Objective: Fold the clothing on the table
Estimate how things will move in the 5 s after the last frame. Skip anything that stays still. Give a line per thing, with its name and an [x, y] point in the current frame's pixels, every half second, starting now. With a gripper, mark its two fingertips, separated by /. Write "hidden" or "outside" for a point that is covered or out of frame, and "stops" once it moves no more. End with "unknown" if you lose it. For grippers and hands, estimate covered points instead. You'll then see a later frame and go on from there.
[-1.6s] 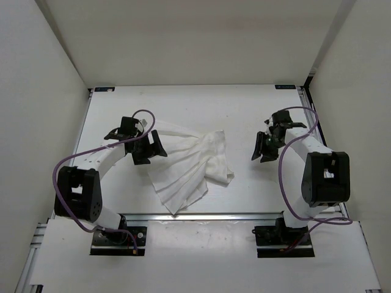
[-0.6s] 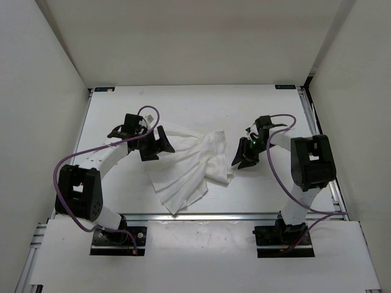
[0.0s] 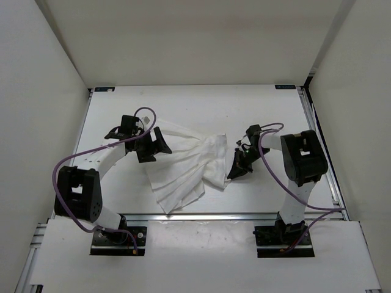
white pleated skirt: [183, 162] [206, 155] [229, 147] [229, 144] [239, 157] [243, 160] [226, 135] [214, 121] [221, 142] [225, 152] [227, 149]
robot's left gripper: [156, 159]/[171, 152] [156, 156]/[170, 149] [158, 155]/[172, 148] [170, 159]/[183, 152] [182, 169]/[195, 162] [195, 166]/[208, 160] [162, 151]/[173, 141] [170, 158]/[182, 149] [176, 161]/[188, 154] [177, 150]/[189, 142] [190, 150]/[190, 150]
robot's right gripper: [229, 179]/[229, 179] [248, 114]/[248, 114] [226, 118]/[226, 118] [238, 137]/[238, 137] [270, 183]/[270, 183] [286, 187]/[286, 187] [216, 119]/[216, 119] [266, 135]/[266, 135] [272, 177]/[272, 177] [273, 181]/[273, 181] [274, 169]/[274, 169]

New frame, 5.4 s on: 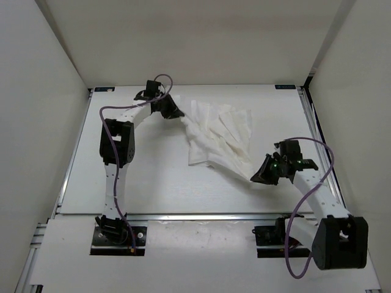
white pleated skirt: [221, 136] [221, 137] [216, 134] [215, 134] [213, 133] [209, 139] [209, 143] [210, 144] [212, 144] [207, 134] [208, 146]
robot's left gripper: [183, 116]/[184, 116] [188, 145]/[198, 139] [179, 158]/[189, 152] [185, 150]/[194, 147] [186, 155]/[186, 155] [170, 148]/[174, 146] [160, 171]/[168, 167] [178, 165]/[185, 161] [195, 164]/[195, 164] [181, 128]/[181, 128] [176, 142]/[180, 140]
robot's right gripper: [253, 179]/[253, 179] [254, 175]/[254, 175] [251, 172]/[251, 172] [250, 173]/[250, 173] [252, 172]/[252, 172] [247, 174]/[247, 174] [253, 179]/[253, 179] [255, 179]/[255, 179] [254, 177]/[254, 177] [251, 152]/[251, 152] [257, 154]/[257, 154]

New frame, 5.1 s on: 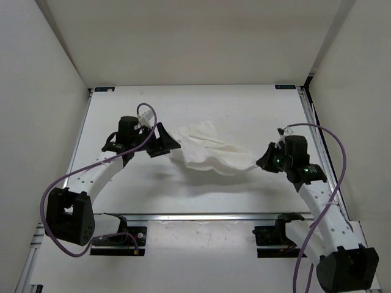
white pleated skirt: [208, 149] [213, 163] [213, 166] [212, 164] [212, 159] [210, 151] [209, 151] [209, 147] [209, 134] [208, 124] [208, 124]
robot's left gripper: [170, 151]/[180, 146] [174, 177]/[185, 171] [178, 187]/[184, 184] [181, 181]/[187, 178] [179, 155]/[179, 155] [170, 164]/[179, 159] [170, 179]/[178, 173] [181, 176]/[182, 175] [177, 169]/[177, 169] [177, 121]/[177, 121] [176, 127]/[176, 127]
robot's right gripper: [258, 162]/[258, 162] [269, 182]/[269, 182] [267, 180]/[267, 180] [265, 179]/[265, 179] [254, 188]/[254, 188] [250, 189]/[250, 189] [251, 189]/[251, 189] [251, 189]/[251, 189] [249, 185]/[249, 185] [257, 126]/[257, 126] [256, 133]/[256, 133]

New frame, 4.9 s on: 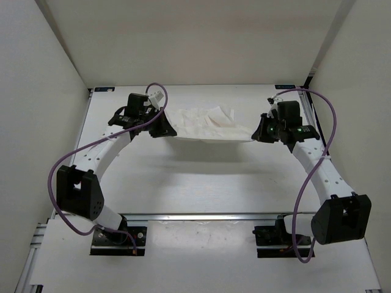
white pleated skirt: [206, 125] [211, 120] [208, 152] [214, 179] [215, 90] [210, 139] [208, 159] [202, 151] [197, 142] [184, 137] [180, 135]
robot's left gripper: [175, 133]/[175, 133] [177, 130]/[177, 130] [169, 111]/[169, 111] [182, 141]/[182, 141] [171, 75]/[171, 75] [174, 165]/[174, 165] [169, 159]/[169, 159] [167, 151]/[167, 151] [164, 144]/[164, 144] [141, 143]/[147, 130] [148, 125]/[152, 119]
robot's right gripper: [254, 136]/[254, 136] [255, 126]/[255, 126] [272, 122]/[272, 122] [259, 143]/[259, 143] [257, 81]/[257, 81] [251, 171]/[251, 171] [248, 191]/[248, 191] [248, 155]/[248, 155] [237, 132]/[237, 132] [231, 113]/[236, 114] [225, 128]/[230, 129]

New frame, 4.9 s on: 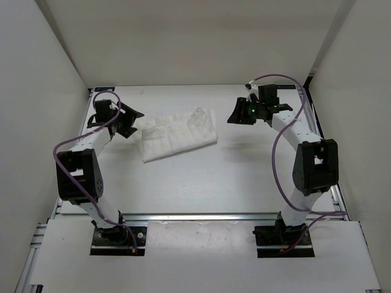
white pleated skirt: [179, 135] [183, 135] [186, 142] [187, 164] [184, 165] stops
robot's left gripper: [137, 128]/[143, 115] [169, 136]/[169, 136] [182, 147]/[182, 147] [188, 172]/[188, 172] [158, 152]/[158, 152] [147, 179]/[147, 179] [147, 163]/[147, 163] [146, 163]/[146, 163] [146, 171]/[146, 171] [140, 157]/[140, 157] [139, 172]/[139, 172]
robot's right gripper: [228, 121]/[234, 122] [226, 133]/[226, 133] [234, 132]/[235, 132] [240, 139]/[245, 140] [232, 144]/[238, 145] [223, 149]/[234, 150] [222, 153]/[232, 154] [216, 153]/[226, 154] [214, 154]/[223, 155] [217, 154]/[224, 155] [214, 155]/[221, 156]

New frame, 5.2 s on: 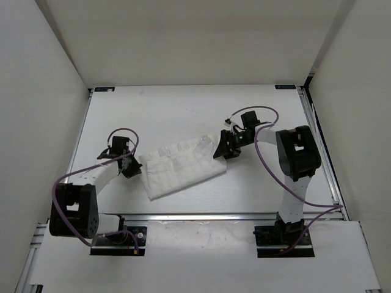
white pleated skirt: [181, 166] [184, 167] [196, 161] [197, 159] [197, 156] [193, 162] [190, 162] [189, 162] [190, 163] stops
robot's left gripper: [140, 171]/[140, 171] [147, 168]/[147, 168] [156, 169]/[156, 169] [179, 163]/[179, 163] [178, 163]/[178, 163] [175, 163]/[175, 163] [166, 161]/[166, 161] [160, 149]/[160, 149] [176, 146]/[176, 146] [177, 133]/[177, 133] [180, 162]/[180, 162]
robot's right gripper: [213, 157]/[219, 159] [215, 159]/[216, 159] [228, 153]/[228, 153] [238, 149]/[238, 149] [201, 144]/[201, 144] [189, 160]/[189, 160] [180, 165]/[183, 165] [215, 138]/[215, 138] [192, 164]/[192, 164] [197, 170]/[197, 170] [198, 167]/[198, 167]

